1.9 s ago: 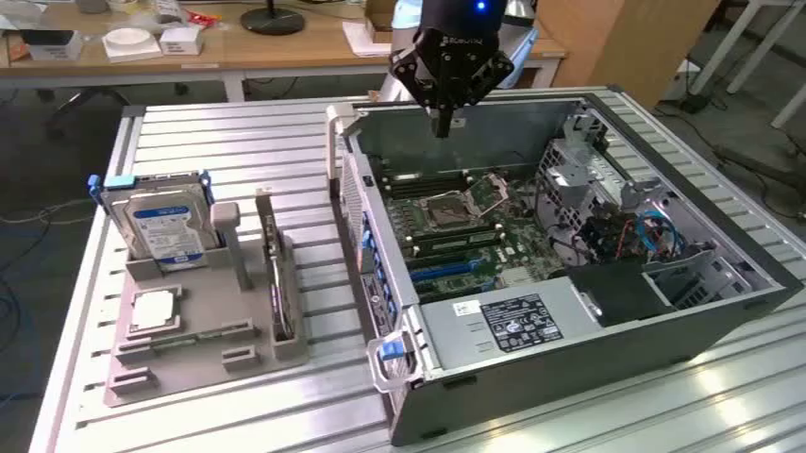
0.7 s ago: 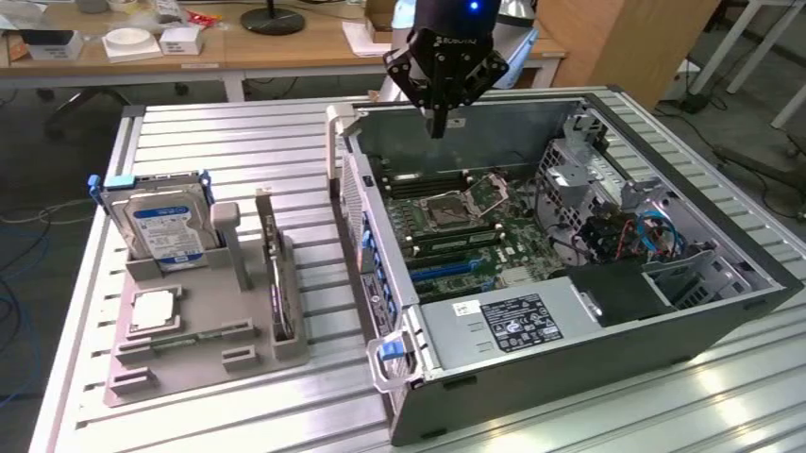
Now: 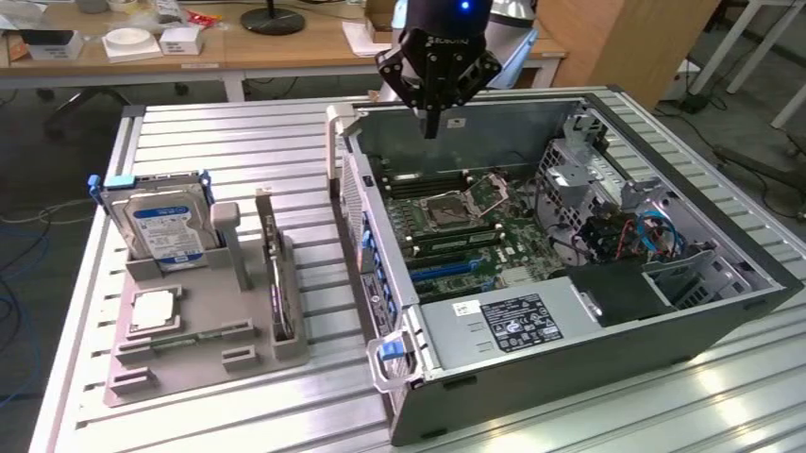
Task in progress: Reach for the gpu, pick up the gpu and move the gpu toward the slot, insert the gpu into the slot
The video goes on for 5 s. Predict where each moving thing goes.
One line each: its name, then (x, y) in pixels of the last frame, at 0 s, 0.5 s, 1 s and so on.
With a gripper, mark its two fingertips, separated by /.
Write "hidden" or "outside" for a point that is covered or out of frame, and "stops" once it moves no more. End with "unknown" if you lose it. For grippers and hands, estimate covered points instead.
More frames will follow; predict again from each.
gripper: (427, 136)/(426, 136) (422, 136)/(422, 136) (418, 136)/(418, 137) (414, 137)/(414, 137) (410, 137)/(410, 137) (407, 137)/(407, 137) (403, 138)/(403, 138) (397, 138)/(397, 138) (390, 139)/(390, 139) (383, 140)/(383, 140) (376, 140)/(376, 140)

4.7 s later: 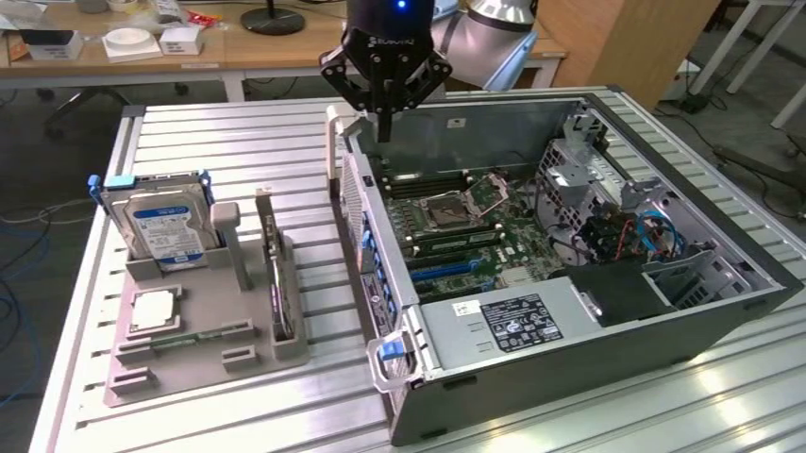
gripper: (380, 140)/(380, 140) (373, 141)/(373, 141) (365, 141)/(365, 141) (358, 142)/(358, 142) (350, 143)/(350, 143) (344, 143)/(344, 143) (337, 144)/(337, 144) (329, 145)/(329, 145) (319, 146)/(319, 146) (309, 147)/(308, 147) (298, 148)/(298, 148)

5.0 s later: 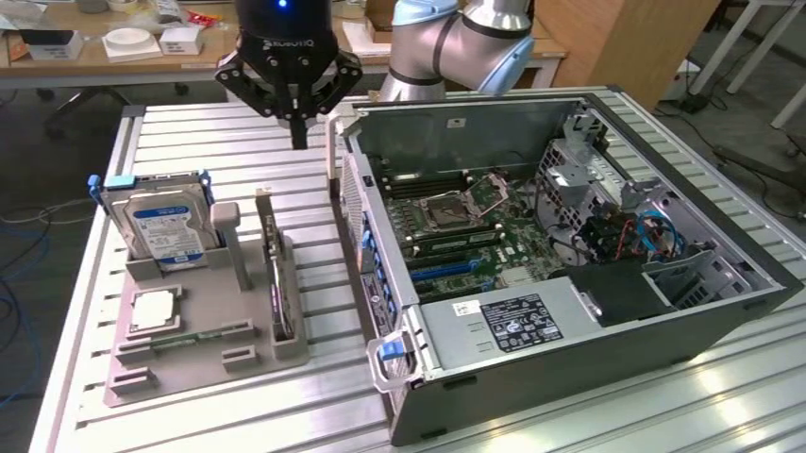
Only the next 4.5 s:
gripper: (298, 148)/(298, 148) (286, 149)/(286, 149) (271, 150)/(271, 150) (263, 151)/(262, 151) (255, 152)/(255, 152) (255, 152)/(255, 152) (255, 152)/(255, 152) (256, 152)/(254, 152) (265, 152)/(245, 153) (276, 149)/(233, 152)

